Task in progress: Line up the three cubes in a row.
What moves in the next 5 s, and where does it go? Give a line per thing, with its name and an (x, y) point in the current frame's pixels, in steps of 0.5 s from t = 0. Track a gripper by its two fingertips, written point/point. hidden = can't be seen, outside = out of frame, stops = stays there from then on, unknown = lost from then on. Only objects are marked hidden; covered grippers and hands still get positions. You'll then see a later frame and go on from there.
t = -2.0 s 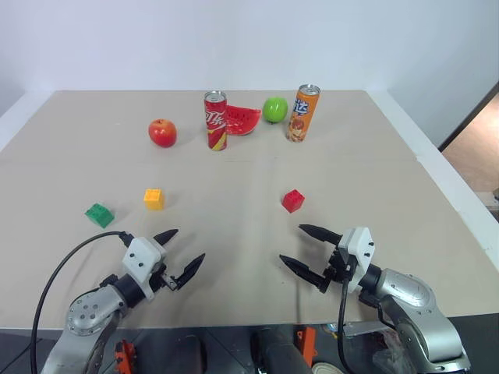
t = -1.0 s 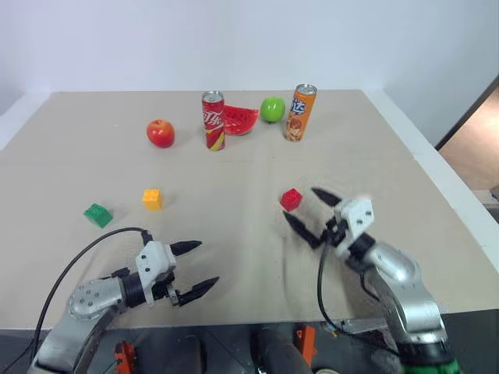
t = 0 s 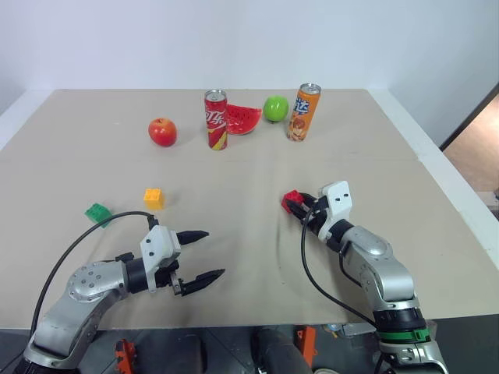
red cube: (292, 201) (281, 210) (271, 221) (261, 233) (257, 238) stops
green cube: (99, 215) (99, 215) (99, 215) (99, 215) (99, 215) (99, 215) (98, 215) (97, 215) (111, 224) (196, 220) (220, 233)
left gripper: (209, 233)/(225, 270) (205, 232)/(225, 264) (202, 235)/(223, 266) (199, 238)/(221, 269) (158, 229)/(185, 253) (66, 209)/(106, 218) (77, 207)/(108, 219) (90, 208)/(115, 217) (108, 216)/(126, 224) (200, 210)/(207, 230) (226, 225)/(229, 244)
right gripper: (299, 192)/(285, 200) (285, 199)/(275, 211) (270, 206)/(266, 228) (255, 212)/(257, 244) (248, 204)/(250, 241) (244, 186)/(241, 226) (245, 184)/(240, 224) (252, 185)/(246, 224) (254, 183)/(247, 222) (258, 192)/(256, 231) (260, 192)/(257, 231)

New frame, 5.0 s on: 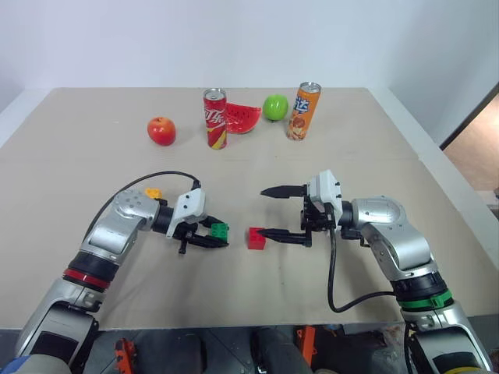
yellow cube: (154, 199) (154, 199) (154, 199) (154, 199) (154, 199) (154, 199) (154, 199) (161, 212) (171, 228) (177, 235) (181, 235)
left gripper: (226, 225)/(229, 244) (228, 227)/(230, 246) (229, 228)/(231, 247) (231, 218)/(228, 252) (147, 156)/(176, 174) (126, 195)/(167, 195) (129, 196)/(168, 196) (145, 206)/(173, 211) (164, 218)/(179, 231) (176, 224)/(182, 239) (181, 224)/(185, 240)
right gripper: (260, 192)/(257, 231) (260, 196)/(256, 235) (260, 195)/(256, 234) (260, 195)/(256, 235) (257, 189)/(252, 227) (254, 187)/(247, 217) (256, 177)/(246, 206) (255, 177)/(247, 208) (255, 178)/(248, 210) (255, 178)/(248, 212) (256, 181)/(250, 215)

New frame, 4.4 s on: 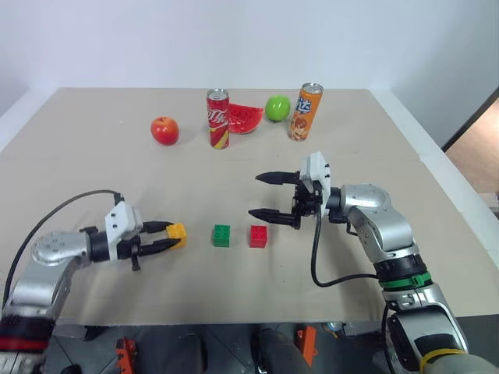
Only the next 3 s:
left gripper: (175, 224)/(182, 239) (180, 224)/(184, 239) (185, 224)/(187, 240) (186, 224)/(186, 241) (184, 225)/(183, 242) (182, 222)/(179, 252) (180, 219)/(175, 257)
right gripper: (255, 178)/(248, 211) (256, 180)/(250, 215) (257, 183)/(252, 218) (259, 186)/(254, 221) (261, 190)/(256, 225) stops

